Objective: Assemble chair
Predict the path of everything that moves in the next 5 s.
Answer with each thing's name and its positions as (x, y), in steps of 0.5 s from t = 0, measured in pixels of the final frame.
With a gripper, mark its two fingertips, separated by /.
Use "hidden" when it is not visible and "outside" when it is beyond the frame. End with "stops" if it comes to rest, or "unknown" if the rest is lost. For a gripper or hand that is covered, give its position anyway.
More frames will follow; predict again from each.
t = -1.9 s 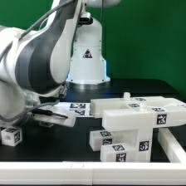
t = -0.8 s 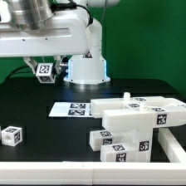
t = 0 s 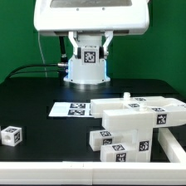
white cube nut with tags: (90, 55) (123, 67) (140, 75) (147, 81) (152, 87) (146, 92) (146, 95) (144, 97) (141, 100) stops
gripper: (83, 58)/(99, 58) (114, 68)/(130, 68) (126, 74)/(142, 74) (138, 82)/(154, 82) (143, 88)/(159, 88) (132, 94)/(147, 94) (138, 96)/(154, 97) (135, 99)/(150, 99) (132, 101)/(147, 102) (124, 101)/(156, 102) (127, 92)/(163, 91)

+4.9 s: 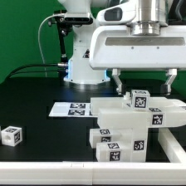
gripper: (127, 93)/(162, 93) (123, 93)/(158, 93) (119, 99)/(155, 99) (129, 99)/(145, 100) (131, 98)/(145, 100) (128, 98)/(148, 101) (124, 98)/(160, 100) (126, 100)/(154, 100) (133, 99)/(148, 101) (137, 100)/(147, 103) (137, 100)/(150, 104)

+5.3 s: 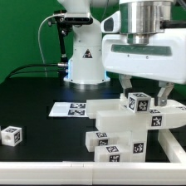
white cube nut with tags: (139, 103) (139, 103) (139, 103) (139, 103) (138, 104) (139, 104) (140, 104) (142, 104) (140, 105) (136, 106) (132, 106)
white partly assembled chair: (135, 128) (135, 128) (135, 128) (135, 128) (135, 128) (135, 129) (135, 129) (136, 129) (135, 129) (133, 130) (131, 130)
gripper: (132, 97)/(160, 103) (125, 98)/(160, 102) (125, 102)/(154, 103) (132, 102)/(148, 103) (132, 102)/(143, 104) (128, 102)/(147, 105) (119, 102)/(154, 105) (127, 103)/(163, 104) (137, 103)/(153, 104) (129, 104)/(141, 106) (125, 105)/(136, 107)

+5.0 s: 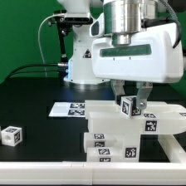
white cube nut with tags: (132, 106) (132, 106) (132, 106) (130, 106) (128, 107) (127, 107) stops
gripper: (125, 105)/(136, 107) (118, 104)/(153, 109) (112, 106)/(150, 107) (121, 106)/(142, 108) (121, 105)/(138, 109) (126, 107)/(133, 110) (126, 109)/(122, 112) (128, 109)/(123, 112) (128, 106)/(118, 112) (107, 96)/(99, 100) (92, 97)/(88, 100)

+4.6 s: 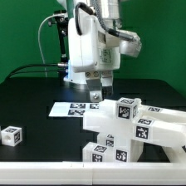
white cube nut with tags: (12, 136) (12, 136) (12, 136) (12, 136) (12, 136) (12, 136) (12, 136) (12, 136) (11, 135) (35, 117) (38, 117)
gripper: (107, 96)/(99, 100) (81, 97)/(76, 100) (58, 99)/(66, 101) (21, 115)/(26, 119) (23, 115)/(26, 121) (21, 119)/(18, 127) (14, 124)/(6, 134) (17, 131)/(10, 142) (15, 134)/(12, 139) (36, 116)/(39, 119) (38, 116)/(46, 118)

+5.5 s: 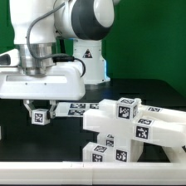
white cube nut with tags: (41, 117) (48, 117) (50, 118) (44, 118) (39, 119) stops
gripper: (37, 117)/(48, 118) (42, 118)/(53, 115) (43, 120)/(52, 116) (40, 121)/(47, 116) (34, 122)/(36, 117) (29, 124)/(37, 113) (29, 120)/(51, 113) (27, 118)/(54, 115) (19, 120)/(46, 120) (24, 115)/(51, 114) (22, 115)/(48, 115)

